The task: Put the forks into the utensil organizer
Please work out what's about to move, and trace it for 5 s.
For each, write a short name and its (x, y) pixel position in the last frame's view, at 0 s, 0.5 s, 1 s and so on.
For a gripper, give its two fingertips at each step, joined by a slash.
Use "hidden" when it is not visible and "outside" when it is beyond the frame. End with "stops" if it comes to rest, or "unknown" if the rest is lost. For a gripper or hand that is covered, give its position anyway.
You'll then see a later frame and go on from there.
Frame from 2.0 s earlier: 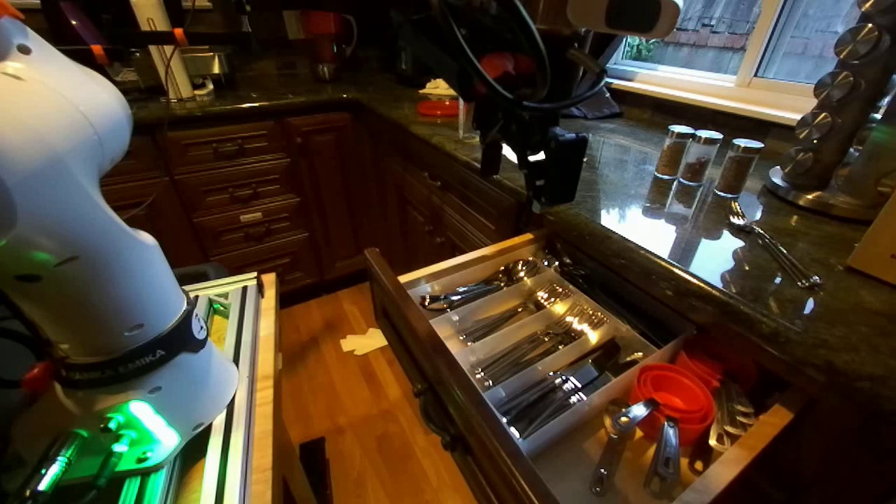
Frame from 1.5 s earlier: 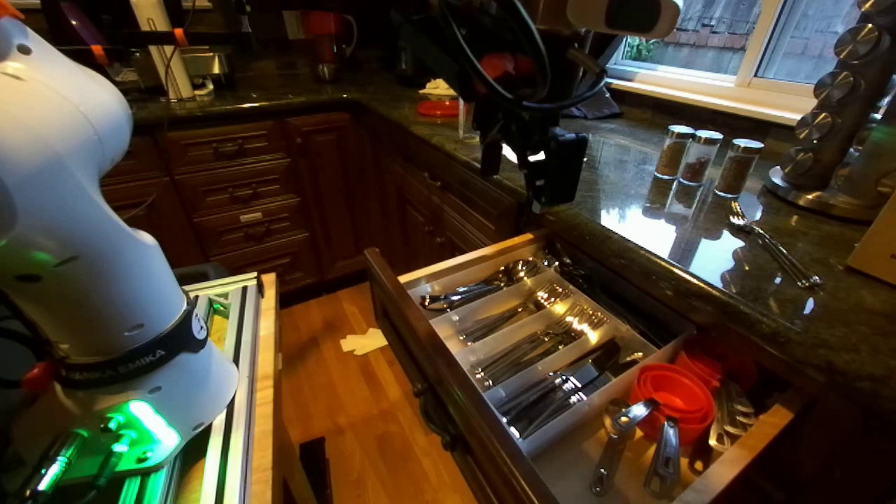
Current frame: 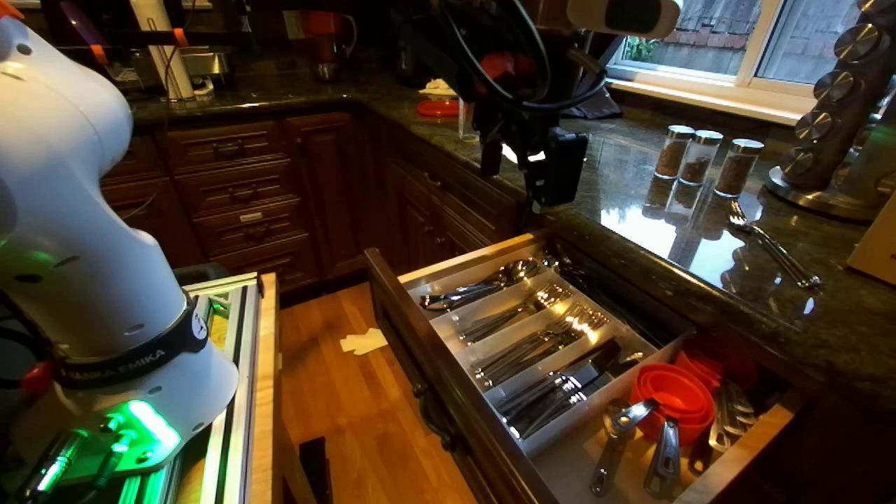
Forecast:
gripper: (530, 225)/(490, 179) (533, 223)/(491, 178) (604, 175)/(531, 154) (730, 125)/(626, 127) (801, 132)/(698, 141) (808, 127)/(706, 138) (818, 139)/(721, 148) (807, 185)/(717, 182) (801, 203)/(716, 192) (801, 220)/(721, 204) (797, 233)/(720, 215)

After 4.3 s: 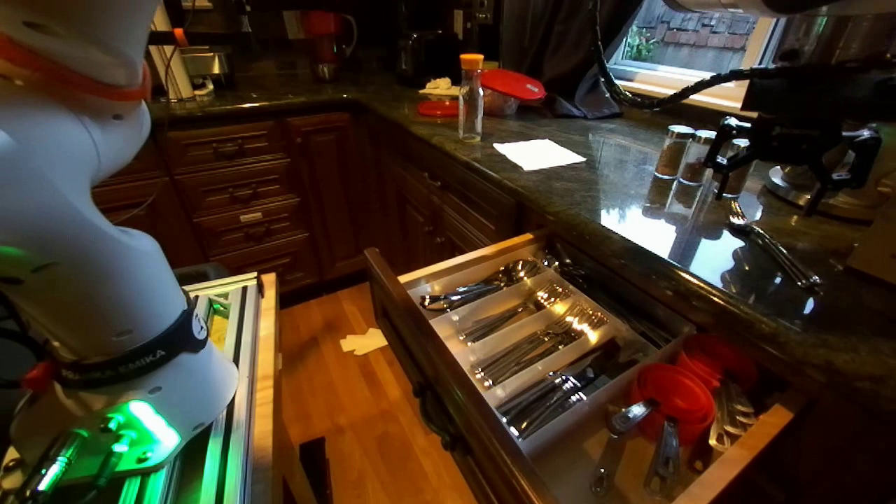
silver fork: (770, 245) (770, 245) (770, 245) (769, 247) (757, 238) (735, 220) (711, 220) (661, 255) (614, 272) (576, 283) (558, 288)
silver fork: (777, 245) (777, 245) (777, 245) (775, 247) (762, 238) (739, 220) (715, 220) (666, 257) (618, 273) (580, 285) (561, 290)
gripper: (807, 214)/(724, 201) (795, 229)/(718, 211) (803, 239)/(726, 222) (785, 251)/(740, 240) (757, 244)/(750, 242) (739, 226)/(731, 224) (713, 219)/(706, 217) (669, 255)/(663, 252) (593, 266)/(586, 263) (592, 264)/(585, 261) (582, 269)/(576, 265)

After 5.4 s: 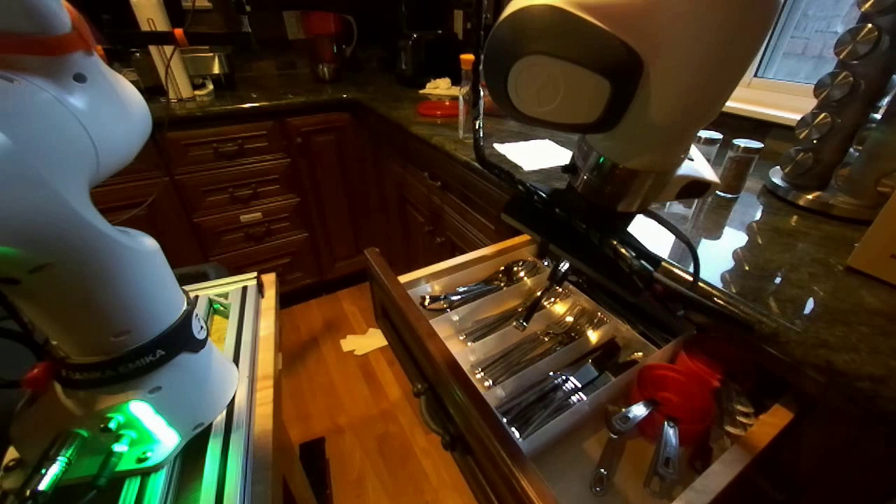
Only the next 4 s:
silver fork: (543, 293) (515, 293) (514, 295) (510, 305) (506, 314) (505, 320) (509, 317) (513, 315) (515, 314)
silver fork: (546, 294) (518, 294) (517, 297) (513, 306) (509, 316) (508, 321) (512, 319) (516, 316) (518, 315)
gripper: (558, 283)/(553, 280) (531, 289)/(526, 284) (530, 292)/(527, 287) (529, 303)/(526, 298) (522, 311)/(519, 306) (529, 317)/(508, 290) (563, 302)/(518, 266) (583, 292)/(522, 264) (558, 231)/(495, 209)

